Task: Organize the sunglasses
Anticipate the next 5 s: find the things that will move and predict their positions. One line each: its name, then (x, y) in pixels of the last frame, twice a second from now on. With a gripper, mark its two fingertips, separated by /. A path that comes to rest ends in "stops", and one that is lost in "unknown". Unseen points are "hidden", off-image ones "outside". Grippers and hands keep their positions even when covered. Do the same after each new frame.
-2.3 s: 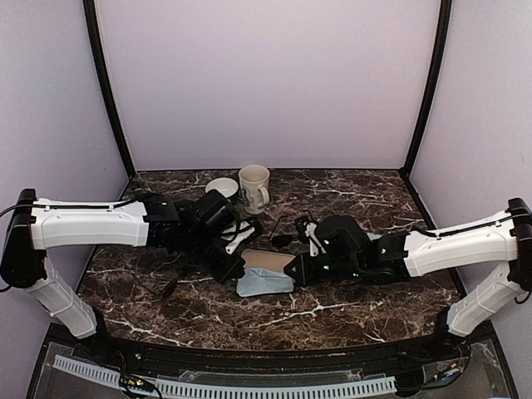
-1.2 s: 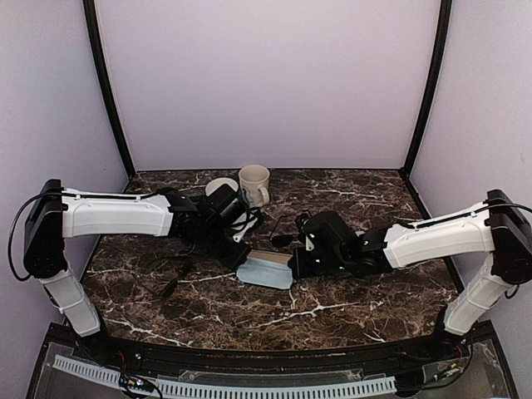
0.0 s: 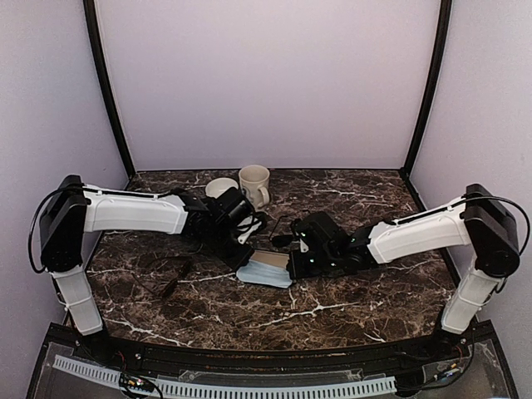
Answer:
black aviator sunglasses: (294, 234) (294, 234) (294, 234) (294, 234) (294, 234) (294, 234) (294, 234) (294, 234) (294, 233) (304, 223) (304, 228)
robot's left gripper: (244, 262)/(245, 262) (245, 263)/(246, 264) (246, 264)/(247, 265) (246, 267)/(247, 267) (242, 262)/(249, 268) (233, 239)/(249, 249) (226, 240)/(243, 249) (225, 242)/(242, 252) (227, 242)/(244, 251) (230, 240)/(247, 249) (255, 218)/(271, 232)
robot's right gripper: (289, 267)/(289, 267) (288, 269)/(289, 269) (289, 271)/(289, 271) (289, 274)/(290, 274) (283, 268)/(290, 267) (298, 233)/(319, 232) (313, 224)/(331, 224) (306, 222)/(318, 222) (313, 227)/(314, 227) (322, 219)/(323, 218) (328, 225)/(329, 225)

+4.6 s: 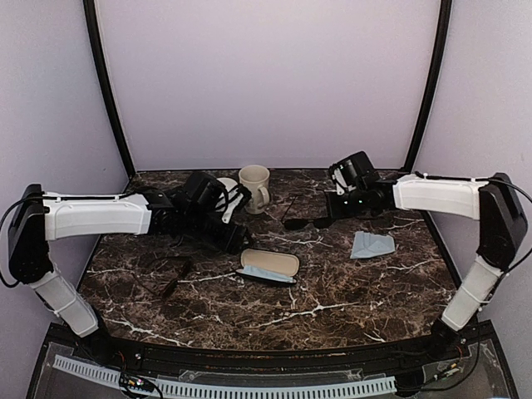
black aviator sunglasses: (308, 219) (302, 232) (300, 237) (299, 242) (297, 246) (293, 251) (290, 259) (287, 267) (285, 276) stops
robot's left gripper: (236, 235)/(253, 244) (262, 218)/(279, 233) (289, 240)/(304, 261) (292, 253)/(302, 273) (291, 250)/(300, 268) (279, 245)/(291, 267) (267, 239)/(282, 267) (264, 239)/(279, 274) (272, 251)/(281, 287) (274, 257)/(281, 293) (256, 261)/(265, 294)
robot's right gripper: (329, 211)/(330, 211) (325, 226)/(326, 226) (319, 230)/(320, 230) (316, 233)/(317, 233) (312, 238)/(313, 238) (308, 249)/(309, 249) (302, 258)/(303, 257) (299, 267)/(300, 267) (298, 279)/(299, 278) (299, 280)/(299, 279) (306, 276)/(306, 275)

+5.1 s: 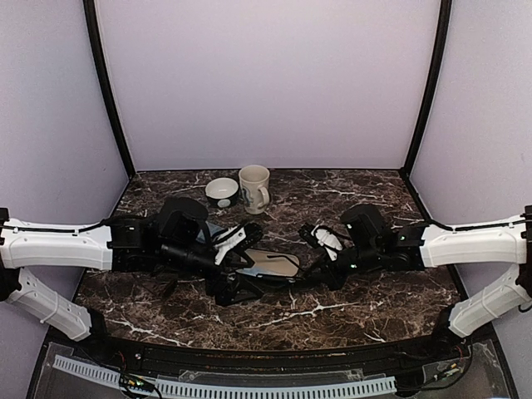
black aviator sunglasses: (285, 276) (284, 286) (284, 289) (284, 290) (284, 293) (283, 296) stops
robot's left gripper: (253, 265)/(262, 296) (260, 276)/(264, 298) (266, 288)/(267, 299) (267, 292)/(267, 297) (265, 295)/(265, 300) (264, 298)/(264, 302) (264, 298)/(264, 302) (265, 297)/(265, 301) (267, 294)/(267, 298) stops
robot's right gripper: (304, 276)/(305, 275) (301, 286)/(301, 286) (300, 288)/(301, 287) (300, 288)/(301, 287) (299, 292)/(301, 289) (294, 286)/(302, 277) (299, 285)/(309, 283) (291, 298)/(297, 292) (293, 300)/(299, 291) (292, 302)/(296, 294) (292, 304)/(295, 294)

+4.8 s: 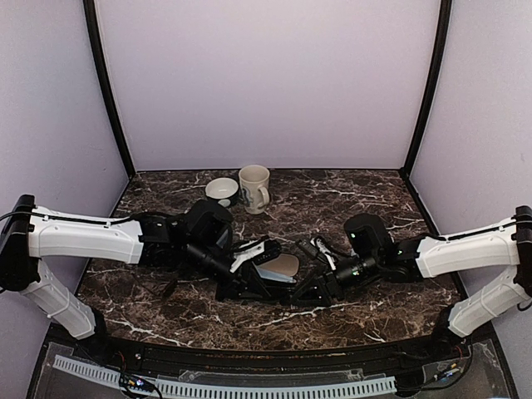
light blue cleaning cloth: (266, 274) (266, 274) (266, 274) (266, 274) (266, 274) (266, 274) (266, 274) (266, 274) (267, 276) (268, 282) (275, 292)
black glasses case with tan lining: (268, 267) (268, 267) (268, 267) (268, 267) (268, 267) (268, 267) (268, 267) (268, 267) (265, 269) (267, 274) (274, 283)
black aviator sunglasses: (288, 295) (288, 296) (288, 298) (290, 301) (291, 302) (294, 301) (299, 290) (304, 283) stops
robot's left gripper: (267, 292)/(267, 296) (268, 294)/(268, 297) (268, 294)/(268, 298) (268, 292)/(268, 300) (268, 291)/(268, 300) (262, 275)/(265, 294) (239, 231)/(254, 242) (245, 241)/(259, 247) (254, 254)/(260, 257) (256, 262)/(260, 265) (264, 269)/(267, 274)
robot's right gripper: (292, 303)/(296, 293) (292, 303)/(294, 295) (292, 303)/(293, 298) (292, 304)/(293, 299) (294, 305)/(294, 301) (297, 306)/(297, 303) (303, 289)/(305, 287) (308, 284)/(309, 282) stops

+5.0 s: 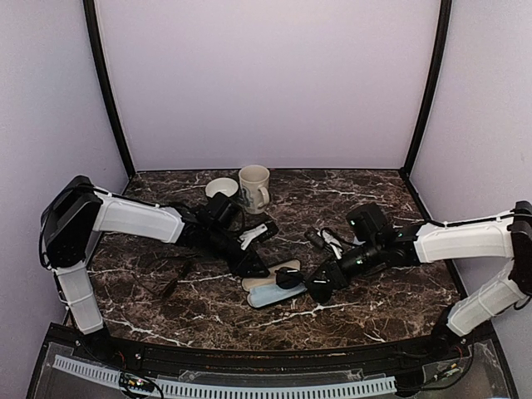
light blue cleaning cloth: (276, 293) (276, 295) (276, 301) (277, 303) (278, 303) (278, 302) (278, 300) (278, 300) (278, 300) (280, 304) (282, 306)
black glasses case with tan lining: (274, 284) (275, 287) (276, 291) (277, 293) (277, 293) (277, 291) (277, 289) (277, 289) (277, 289) (280, 293) (281, 297)
black aviator sunglasses: (303, 284) (304, 292) (298, 293) (292, 293) (288, 297) stops
robot's left gripper: (264, 269)/(267, 275) (266, 271)/(270, 281) (270, 275)/(271, 288) (272, 277)/(271, 290) (270, 277)/(270, 291) (260, 280)/(262, 294) (257, 279)/(259, 291) (253, 282)/(256, 294) (251, 284)/(253, 292) (255, 282)/(256, 288) (258, 281)/(258, 289)
robot's right gripper: (306, 285)/(308, 284) (307, 293)/(308, 291) (301, 294)/(303, 292) (293, 294)/(295, 291) (290, 298)/(291, 293) (293, 299)/(294, 295) (292, 296)/(292, 294) stops

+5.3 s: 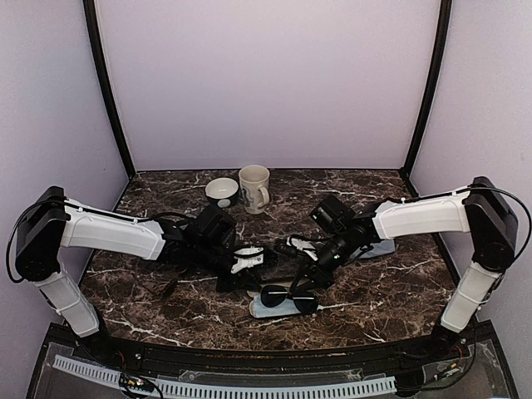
robot's left gripper: (260, 281)/(260, 289) (263, 282)/(261, 290) (265, 281)/(264, 289) (266, 281)/(264, 289) (266, 283)/(264, 291) (267, 283)/(264, 292) (267, 283)/(265, 292) (268, 281)/(266, 291) (269, 280)/(267, 290) (267, 282)/(265, 291) (261, 264)/(262, 278)
robot's right gripper: (292, 292)/(292, 291) (290, 293)/(290, 293) (289, 293)/(289, 292) (288, 293)/(288, 293) (287, 295)/(287, 294) (289, 301)/(289, 301) (289, 304)/(289, 298) (290, 304)/(291, 295) (294, 302)/(296, 293) (296, 296)/(299, 286) (311, 293)/(319, 286)

